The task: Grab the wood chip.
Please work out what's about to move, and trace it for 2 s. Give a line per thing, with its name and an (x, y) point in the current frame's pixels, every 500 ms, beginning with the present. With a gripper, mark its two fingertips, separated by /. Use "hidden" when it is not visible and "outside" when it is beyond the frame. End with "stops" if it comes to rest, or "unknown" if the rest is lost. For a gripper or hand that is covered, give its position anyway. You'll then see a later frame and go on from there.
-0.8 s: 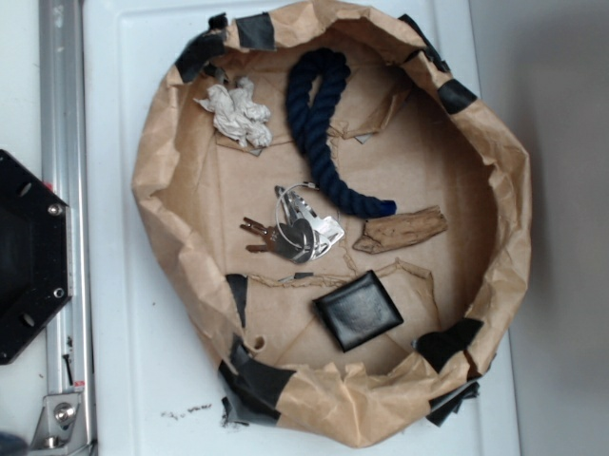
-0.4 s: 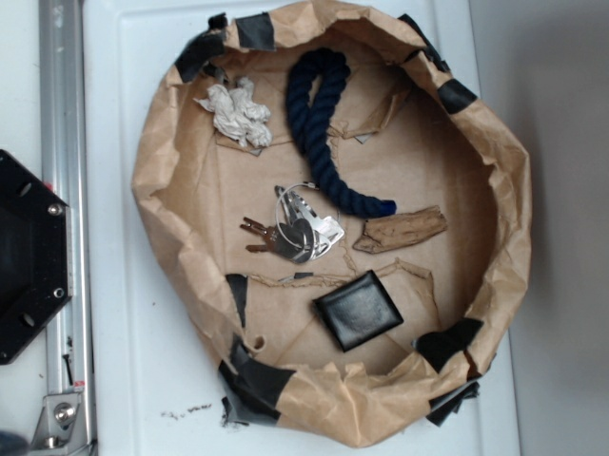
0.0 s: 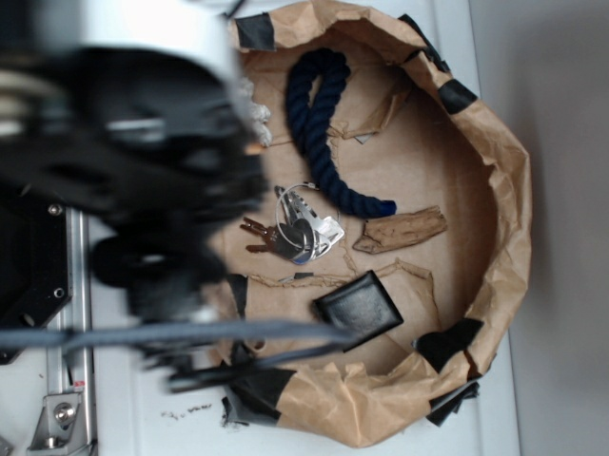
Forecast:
black leather wallet: (359, 311) (359, 311) (359, 311) (347, 315) (341, 318)
robot's right gripper: (167, 187)/(189, 316) (385, 156)/(405, 251) (414, 200)/(421, 281) (407, 240)/(406, 301) (393, 227)/(392, 276)

